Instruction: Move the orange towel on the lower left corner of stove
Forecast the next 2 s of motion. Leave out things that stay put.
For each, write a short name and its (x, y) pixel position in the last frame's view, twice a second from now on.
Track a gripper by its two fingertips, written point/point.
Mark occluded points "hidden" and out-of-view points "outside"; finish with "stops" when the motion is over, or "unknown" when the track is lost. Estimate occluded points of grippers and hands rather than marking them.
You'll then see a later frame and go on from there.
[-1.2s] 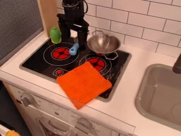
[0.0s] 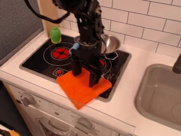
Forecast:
orange towel: (84, 85) (85, 79) (77, 75) (55, 71) (33, 67)
black robot gripper: (76, 75)/(92, 86) (80, 72)/(94, 83) (72, 67)/(87, 78) (48, 61)/(64, 70) (24, 55)/(42, 62)

